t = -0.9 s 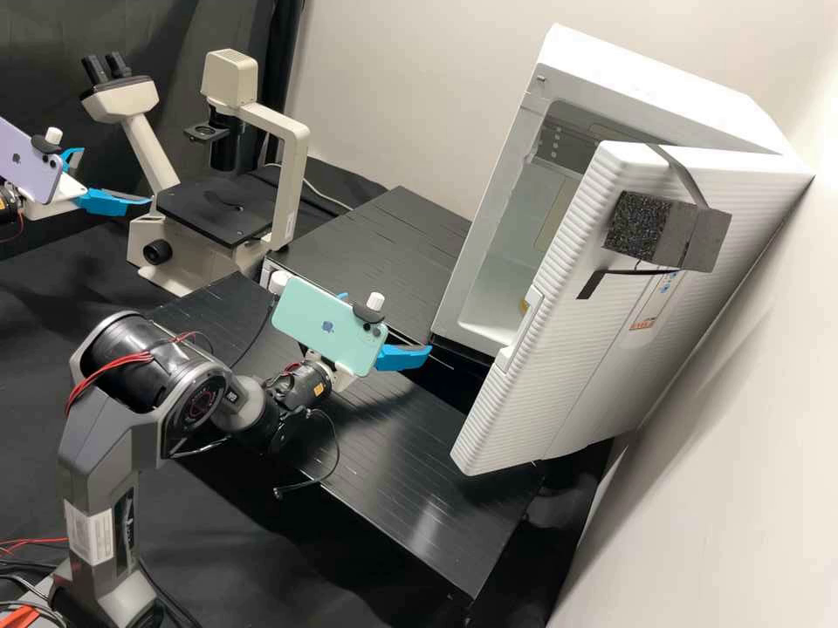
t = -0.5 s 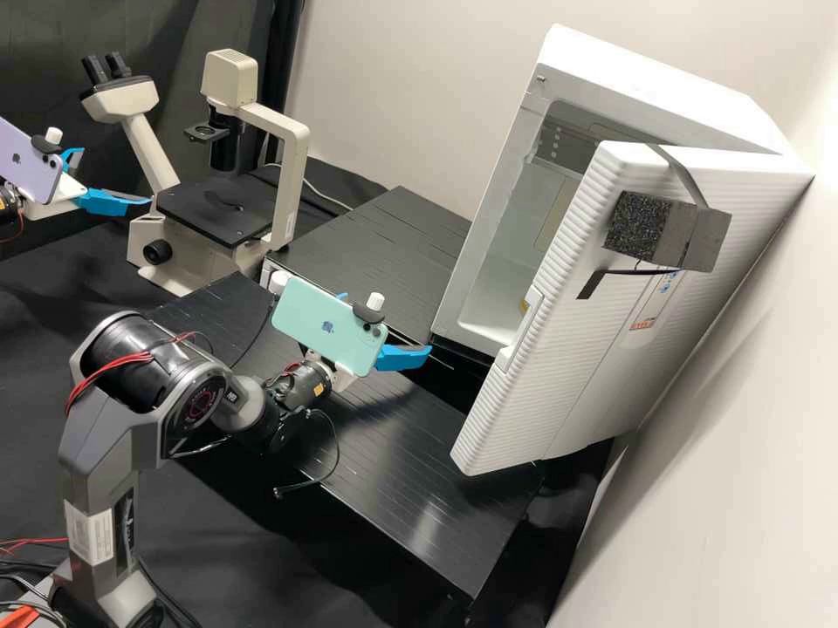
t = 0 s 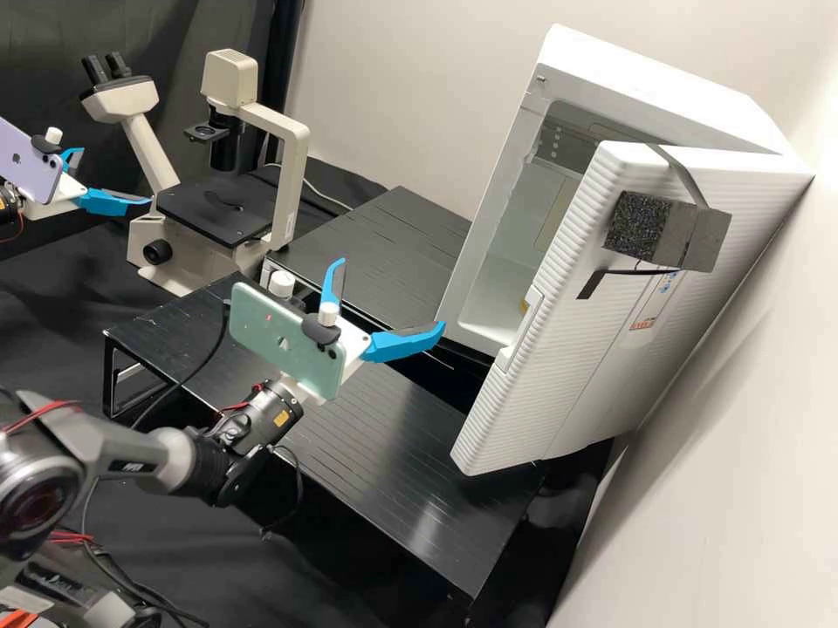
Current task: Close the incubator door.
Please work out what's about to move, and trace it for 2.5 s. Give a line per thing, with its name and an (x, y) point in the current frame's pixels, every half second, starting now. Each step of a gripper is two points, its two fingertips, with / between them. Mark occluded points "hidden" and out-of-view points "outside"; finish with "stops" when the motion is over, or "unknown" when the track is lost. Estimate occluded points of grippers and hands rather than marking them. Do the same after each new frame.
white ribbed incubator door: (623, 300) (623, 300) (626, 302) (628, 305) (611, 280) (601, 256)
right gripper: (344, 259)/(444, 323) (403, 288)/(501, 387) (438, 304)/(526, 408) (473, 321)/(551, 429) (420, 281)/(508, 369) (401, 250)/(491, 313)

